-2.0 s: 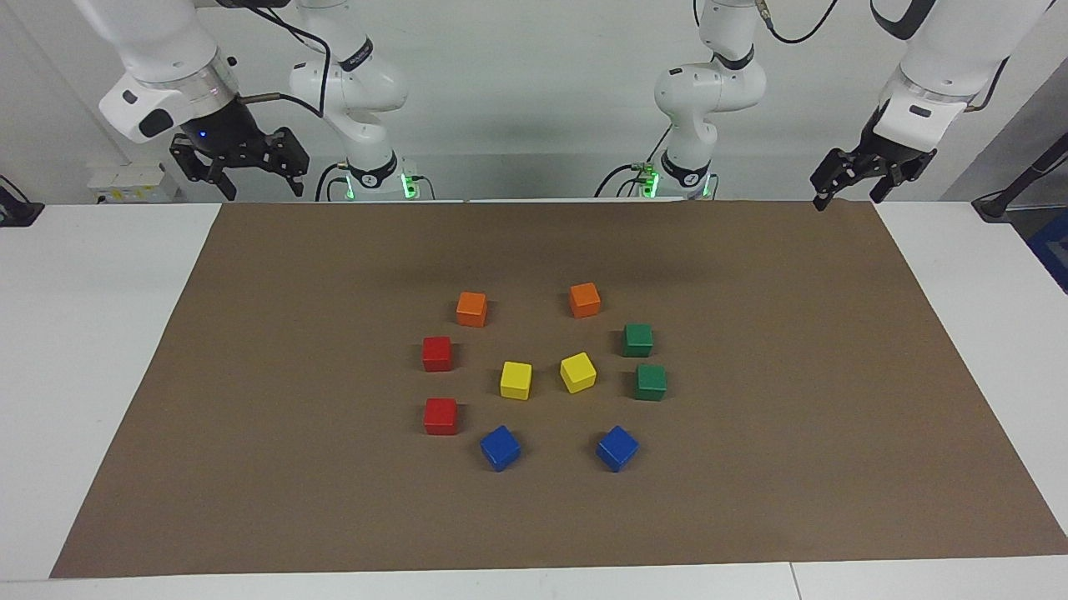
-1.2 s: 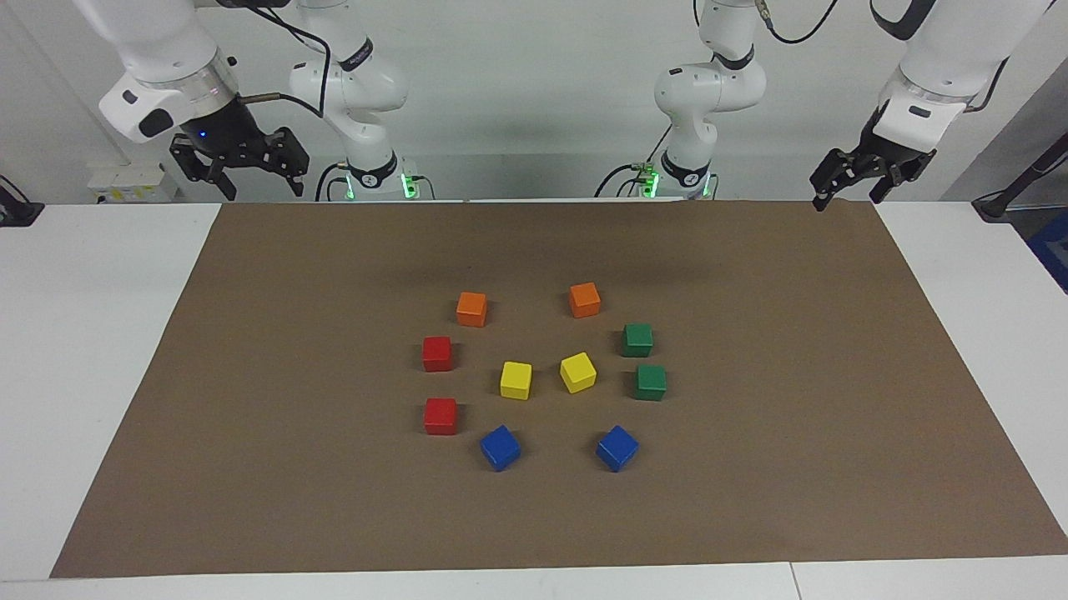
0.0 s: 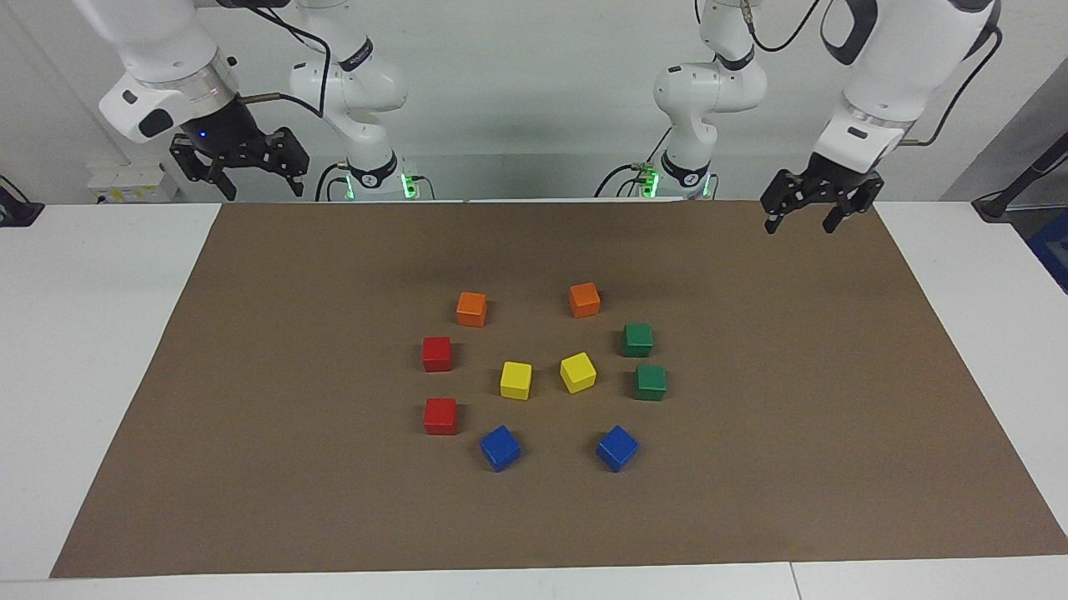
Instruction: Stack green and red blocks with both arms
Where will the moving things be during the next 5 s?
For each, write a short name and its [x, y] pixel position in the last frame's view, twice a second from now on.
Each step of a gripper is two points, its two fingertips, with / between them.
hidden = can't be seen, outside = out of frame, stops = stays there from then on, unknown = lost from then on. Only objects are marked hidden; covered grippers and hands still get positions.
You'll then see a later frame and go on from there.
green block: [637, 340] [637, 340] [637, 340] [637, 340] [637, 340] [637, 340] [636, 340] [665, 334] [734, 307] [827, 284] [839, 293]
robot's left gripper: [769, 230]/[822, 229] [675, 283]/[725, 288] [641, 324]/[688, 329] [624, 334]/[669, 337] [621, 342]/[665, 344] [621, 345]/[663, 346] [622, 345]/[647, 346] [631, 344]/[656, 344] [722, 304]/[750, 300] [813, 283]/[840, 283] [823, 294]/[848, 294]

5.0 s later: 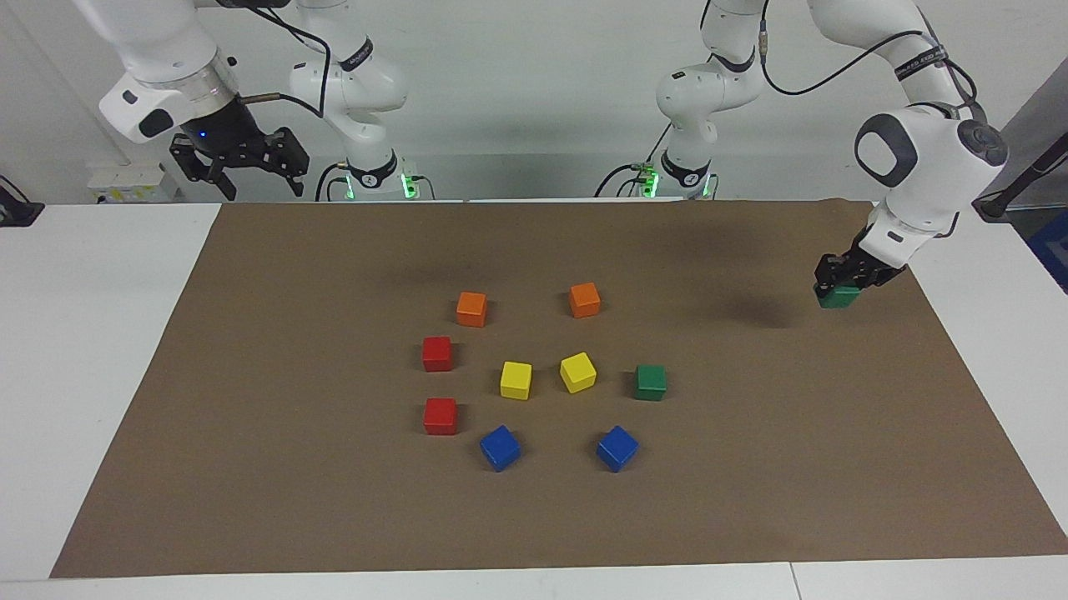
green block: [839, 293] [826, 302] [820, 315] [815, 323] stops
robot's left gripper: [822, 294]/[848, 294] [810, 305]/[834, 304] [805, 317]/[828, 316] [802, 325]/[824, 323] [801, 327]/[824, 325] [799, 327]/[839, 324] [803, 314]/[855, 319] [707, 331]/[759, 343] [656, 356]/[705, 372] [637, 369]/[683, 384] [633, 373]/[678, 387]

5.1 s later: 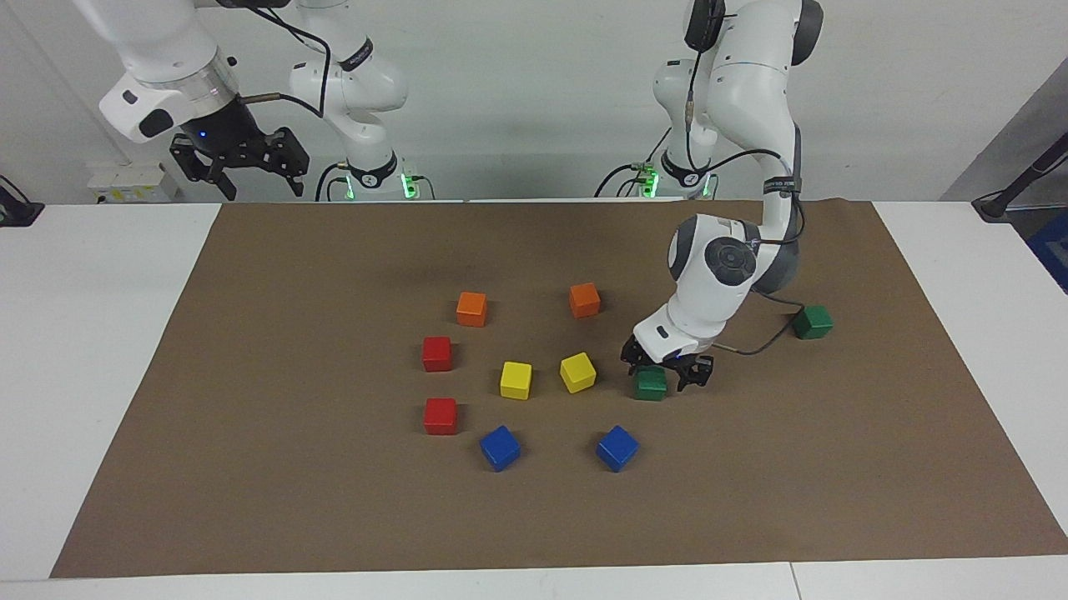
green block: [649, 382] [649, 382] [649, 382] [662, 376] [725, 343] [809, 299] [843, 287] [843, 294] [837, 312] stops
robot's left gripper: [633, 373]/[678, 387] [632, 376]/[677, 390] [634, 380]/[663, 389] [639, 379]/[665, 386] [711, 341]/[741, 344] [786, 291]/[816, 292] [838, 279]/[866, 277] [827, 295]/[852, 292] [821, 317]/[845, 314] stops

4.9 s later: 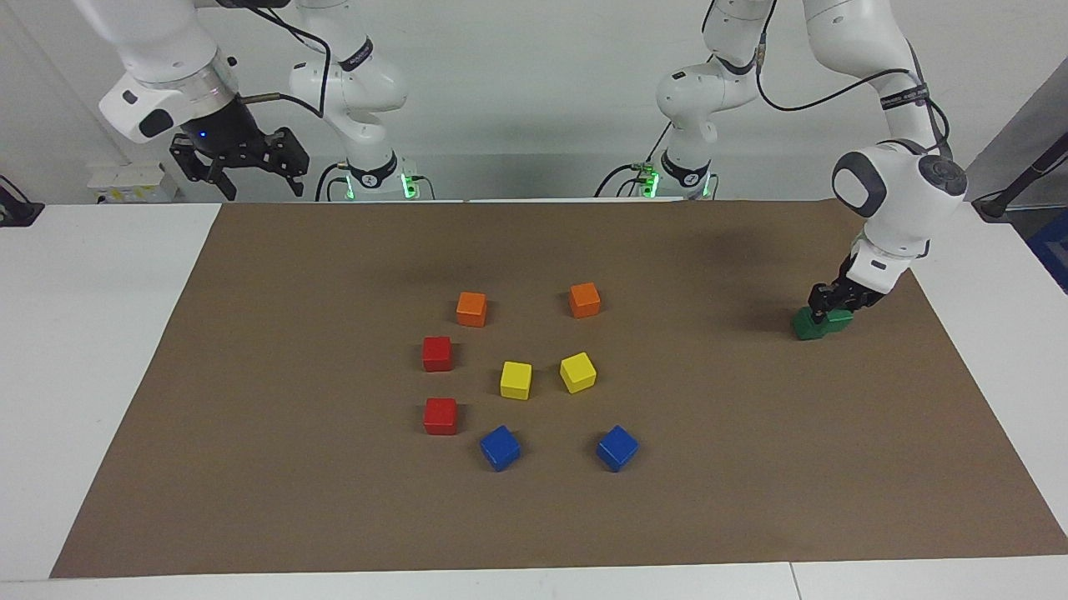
robot's left gripper: [818, 321]/[842, 317] [815, 316]/[840, 314] [813, 314]/[839, 312] [800, 310]/[841, 307] [825, 308]/[869, 305] [841, 290]/[891, 289] [839, 245]/[893, 245] [828, 219]/[884, 220] [827, 199]/[884, 199] stops

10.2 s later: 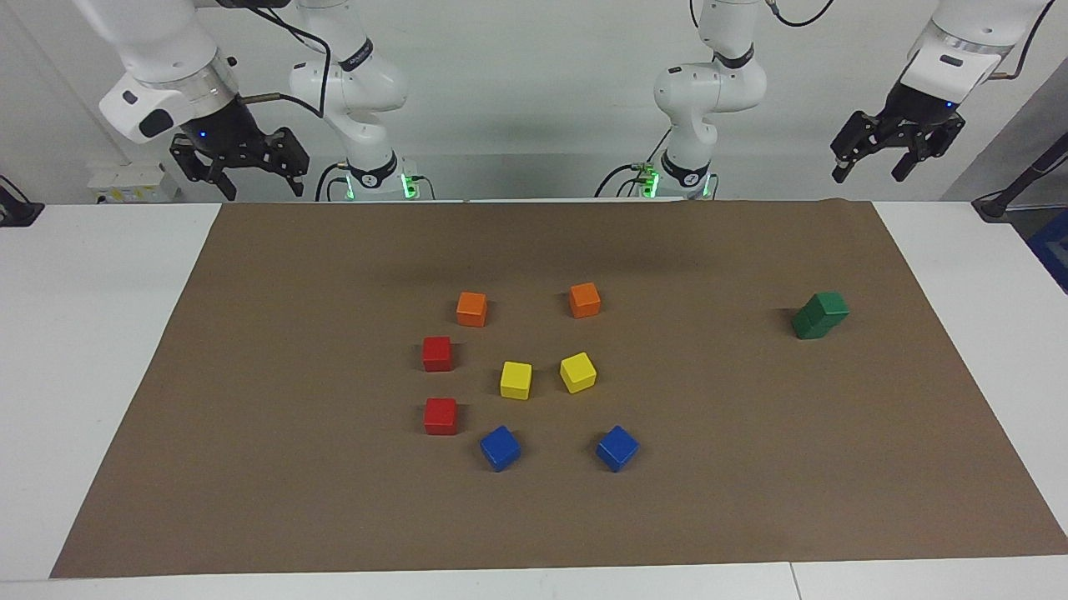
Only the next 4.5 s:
robot's left gripper: [842, 177]/[897, 175] [850, 138]/[906, 137] [847, 140]/[903, 138] [847, 140]/[904, 138] [849, 141]/[905, 140] [830, 153]/[883, 152] [824, 149]/[876, 148] [814, 141]/[865, 140] stops

